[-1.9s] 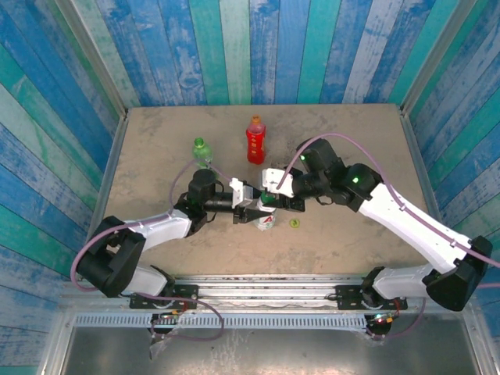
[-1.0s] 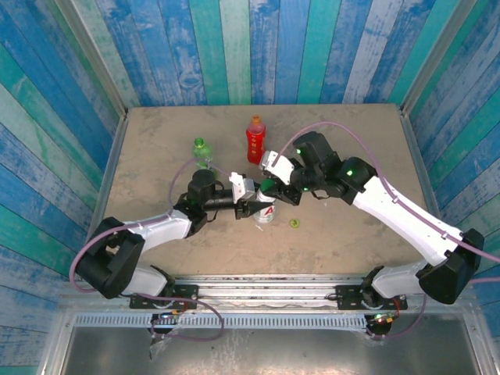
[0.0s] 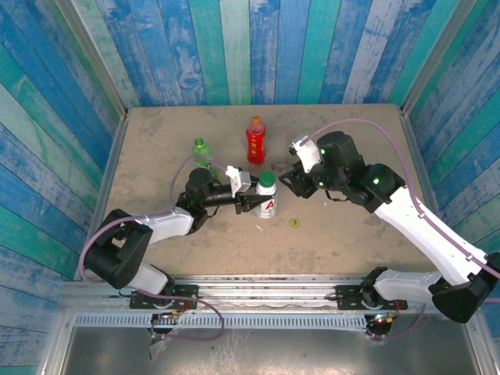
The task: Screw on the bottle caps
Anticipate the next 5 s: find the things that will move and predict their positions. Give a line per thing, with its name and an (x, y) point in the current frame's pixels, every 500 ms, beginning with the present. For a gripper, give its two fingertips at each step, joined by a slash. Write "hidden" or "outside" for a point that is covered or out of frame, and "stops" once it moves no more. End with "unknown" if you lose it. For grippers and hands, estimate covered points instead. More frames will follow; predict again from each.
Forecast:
white bottle with red A: (266, 198) (268, 200) (269, 202) (266, 187) (267, 197) (268, 199) (267, 197) (267, 196) (276, 190) (291, 157) (293, 141)
dark green cap: (267, 179) (267, 180) (267, 182) (265, 167) (263, 177) (264, 178) (264, 174) (263, 173) (274, 169) (292, 137) (293, 120)
robot's left gripper: (268, 183)/(271, 196) (272, 191)/(271, 205) (272, 192)/(271, 206) (267, 172)/(273, 183) (268, 183)/(269, 196) (269, 188)/(269, 201) (268, 181)/(270, 194) (268, 181)/(270, 194) (266, 173)/(271, 198) (239, 181)/(254, 201) (218, 178)/(239, 194)
robot's right gripper: (280, 179)/(293, 168) (268, 193)/(273, 177) (264, 192)/(267, 181) (266, 175)/(276, 169) (278, 176)/(294, 160) (259, 178)/(271, 161) (257, 181)/(266, 172) (255, 183)/(265, 171) (262, 179)/(270, 171) (291, 139)/(301, 133) (286, 119)/(294, 114)

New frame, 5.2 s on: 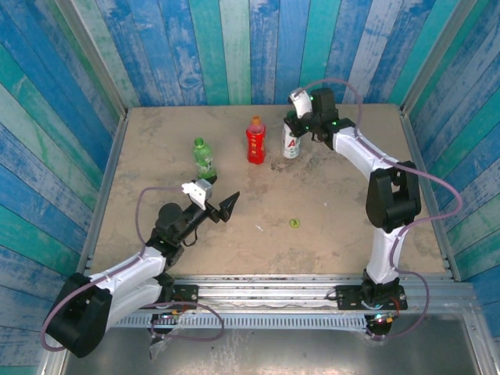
green plastic bottle: (204, 162) (204, 162) (204, 162) (205, 162) (205, 162) (234, 181) (252, 194) (256, 198) stops
robot's left gripper: (217, 178)/(238, 193) (199, 174)/(225, 182) (187, 153)/(214, 157) (190, 149)/(215, 152) (198, 148)/(214, 152) (222, 158)/(235, 168) (256, 180)/(261, 196) (258, 179)/(264, 200) (253, 183)/(262, 205) (259, 185)/(266, 203) (260, 186)/(266, 201)
robot's right gripper: (285, 120)/(294, 115) (283, 117)/(302, 104) (264, 143)/(282, 123) (262, 153)/(280, 133) (263, 154)/(280, 135) (273, 172)/(292, 154) (284, 182)/(303, 166) (283, 182)/(303, 167) (283, 182)/(302, 167) (282, 183)/(302, 168) (283, 186)/(303, 172)

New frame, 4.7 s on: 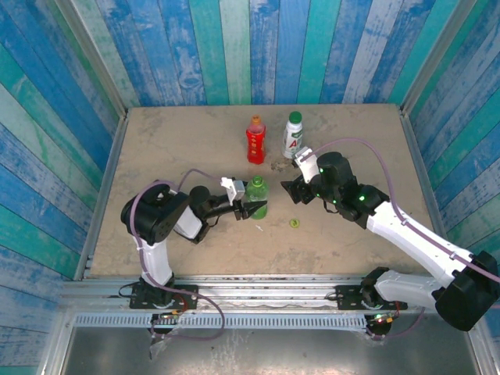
small lime-green cap: (295, 223) hidden hidden hidden hidden hidden hidden (270, 171) hidden hidden hidden
robot's right gripper: (283, 183)/(302, 168) (286, 195)/(306, 184) (289, 222)/(306, 214) (292, 225)/(302, 220) (291, 224)/(299, 220) (291, 224)/(298, 220) (286, 204)/(293, 200) (274, 180)/(281, 175) (260, 178)/(266, 172) (255, 179)/(261, 173) (255, 181)/(261, 174)

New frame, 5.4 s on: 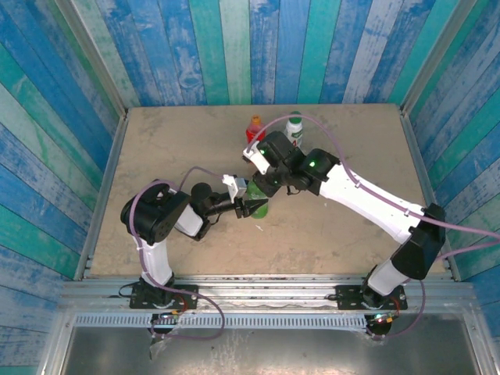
robot's right gripper: (255, 181)/(262, 174) (255, 181)/(262, 174) (257, 191)/(271, 175) (263, 166)/(273, 160) (259, 172)/(264, 169) (259, 174)/(262, 173) (264, 184)/(268, 182) (259, 172)/(263, 170) (265, 182)/(268, 181) (259, 175)/(262, 173) (263, 179)/(267, 177)

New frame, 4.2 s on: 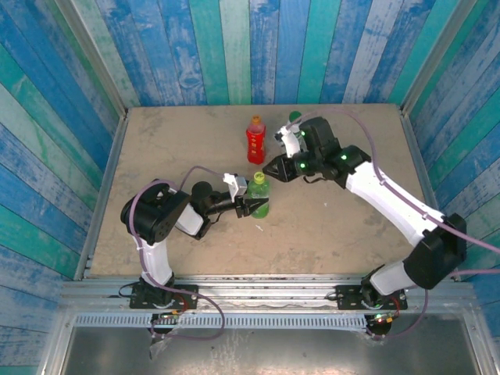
green plastic bottle: (259, 196) (259, 196) (259, 196) (260, 198) (261, 202) (262, 205) (262, 206) (262, 198) (262, 178) (257, 186) (251, 198)
small lime-green cap: (259, 177) (259, 177) (259, 178) (261, 180) (264, 184) (266, 187) (266, 188) (266, 179) (266, 158) (265, 174) hidden
robot's left gripper: (262, 185)/(267, 199) (262, 185)/(267, 199) (262, 186)/(267, 199) (262, 186)/(267, 199) (265, 186)/(268, 201) (270, 196)/(271, 213) (269, 197)/(271, 213) (269, 195)/(271, 211) (263, 163)/(273, 175) (256, 177)/(265, 191) (254, 187)/(260, 204)
robot's right gripper: (264, 171)/(268, 169) (263, 187)/(265, 186) (259, 170)/(262, 168) (261, 190)/(263, 189) (271, 197)/(276, 178) (263, 196)/(262, 179) (261, 194)/(261, 185) (261, 192)/(261, 184) (259, 156)/(266, 151) (265, 181)/(276, 165) (271, 203)/(269, 186)

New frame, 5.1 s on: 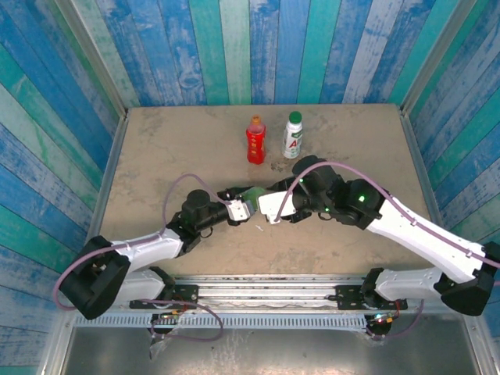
green plastic bottle: (250, 199) (249, 195) (248, 192) (248, 189) (252, 198) stops
small lime-green cap: hidden hidden hidden (262, 183) (266, 199) hidden hidden (264, 192) (266, 195) hidden hidden
robot's left gripper: (254, 188)/(260, 205) (254, 189)/(260, 206) (250, 185)/(258, 202) (250, 178)/(258, 194) (257, 187)/(263, 205) (258, 189)/(263, 207) (257, 188)/(262, 206) (254, 183)/(261, 200) (256, 186)/(261, 203) stops
robot's right gripper: (272, 205)/(268, 190) (266, 207)/(263, 197) (263, 199)/(262, 189) (259, 184)/(266, 181) (272, 199)/(276, 180) (271, 207)/(267, 193) (267, 203)/(267, 193) (262, 194)/(269, 190) (273, 203)/(273, 184) (270, 206)/(266, 193) (269, 204)/(266, 193)

